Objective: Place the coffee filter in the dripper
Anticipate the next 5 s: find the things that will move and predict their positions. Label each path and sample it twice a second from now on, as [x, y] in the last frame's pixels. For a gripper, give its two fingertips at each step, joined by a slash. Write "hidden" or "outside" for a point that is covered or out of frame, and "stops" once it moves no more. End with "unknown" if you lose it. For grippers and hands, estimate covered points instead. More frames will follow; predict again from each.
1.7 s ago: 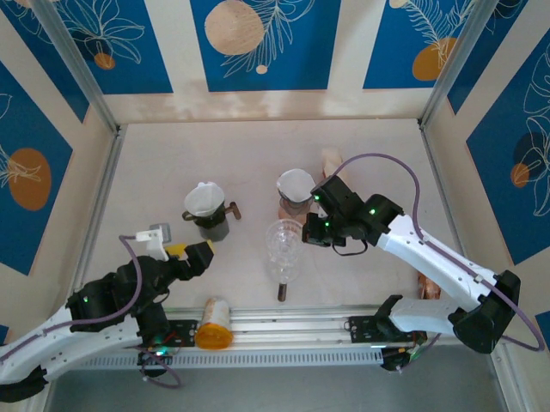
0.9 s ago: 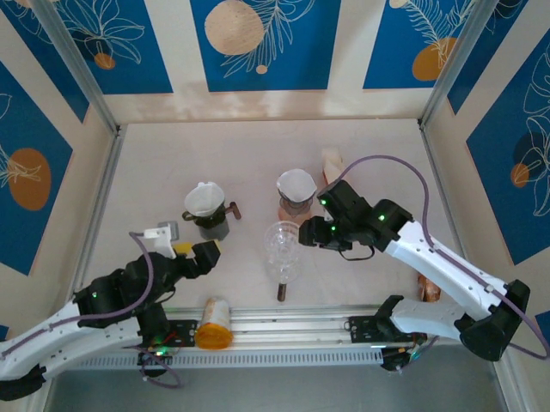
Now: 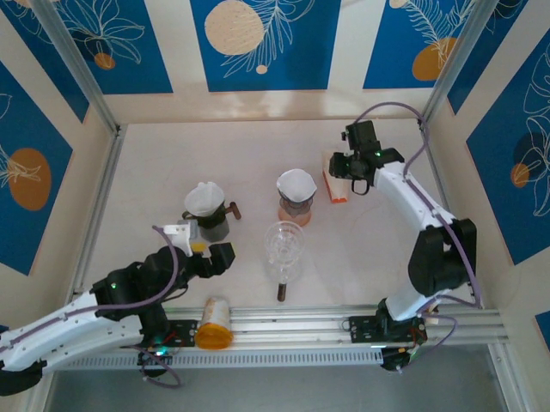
white paper coffee filter: hidden hidden hidden hidden [335, 182] [331, 204] [315, 228] [295, 239] [285, 234] stops
robot's left gripper: [206, 245]/[233, 245] [211, 245]/[239, 245] [211, 244]/[239, 245] [212, 244]/[240, 245] [213, 245]/[241, 246] [212, 244]/[239, 245] [212, 244]/[239, 245] [215, 245]/[242, 248] [244, 237]/[266, 242] [256, 231]/[277, 233] [260, 234]/[272, 234]
robot's right gripper: [335, 167]/[344, 168] [329, 163]/[337, 162] [330, 166]/[338, 165] [335, 164]/[335, 164] [343, 162]/[344, 162] [354, 187]/[355, 187] [322, 218]/[323, 218] [306, 224]/[307, 224] [298, 225]/[299, 225] [296, 224]/[296, 224] [288, 223]/[298, 220]

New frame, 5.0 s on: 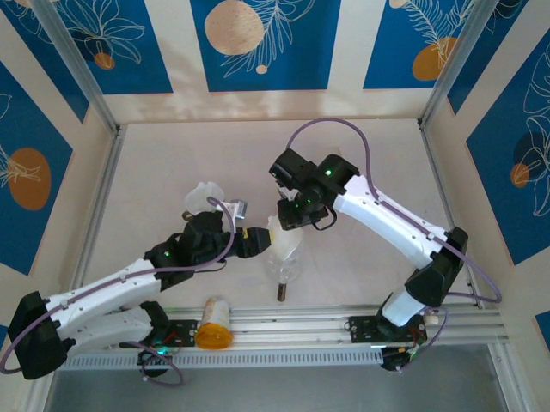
robot's right gripper: [288, 223]/[298, 220] [292, 234]/[307, 229] [299, 234]/[300, 234] [290, 234]/[308, 226] [287, 239]/[307, 231] [287, 245]/[306, 237] [285, 246]/[304, 238] [284, 245]/[304, 237] [292, 235]/[313, 228] [300, 237]/[321, 231] [285, 240]/[307, 233]

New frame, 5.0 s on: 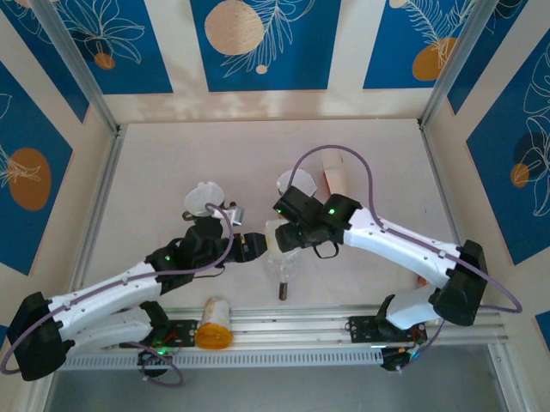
gray coffee pot with white filter: [209, 211] [209, 211] [209, 211] [209, 211] [209, 211] [209, 211] [209, 211] [209, 211] [215, 211] [233, 213] [237, 214]
robot's left gripper: [257, 241]/[268, 240] [257, 241]/[268, 240] [257, 241]/[268, 240] [255, 241]/[269, 240] [249, 240]/[267, 238] [208, 210]/[224, 206] [165, 204]/[167, 201] [183, 219]/[183, 219] [199, 220]/[199, 220] [222, 226]/[222, 226] [194, 217]/[195, 216]
robot's right gripper: [285, 240]/[307, 233] [283, 246]/[305, 238] [286, 241]/[308, 233] [298, 230]/[321, 225] [303, 228]/[326, 223] [312, 229]/[334, 224] [319, 231]/[341, 227] [323, 232]/[344, 228] [325, 229]/[347, 225] stops

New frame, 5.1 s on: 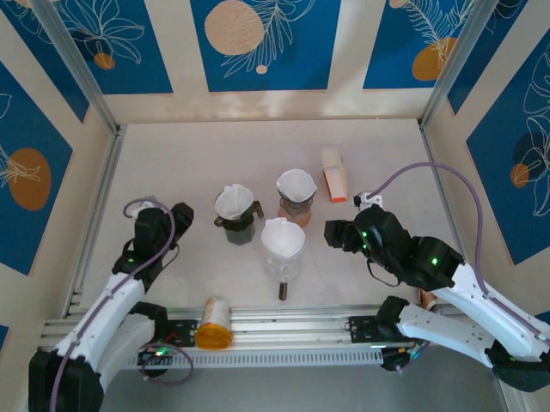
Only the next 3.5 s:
robot's left gripper: [179, 217]/[187, 208] [138, 214]/[168, 200] [147, 203]/[178, 199] [154, 199]/[184, 196] stops
robot's right gripper: [330, 223]/[355, 222] [338, 211]/[374, 213] [356, 204]/[392, 211] [363, 195]/[395, 202] [358, 194]/[388, 197] [349, 193]/[377, 193] stops

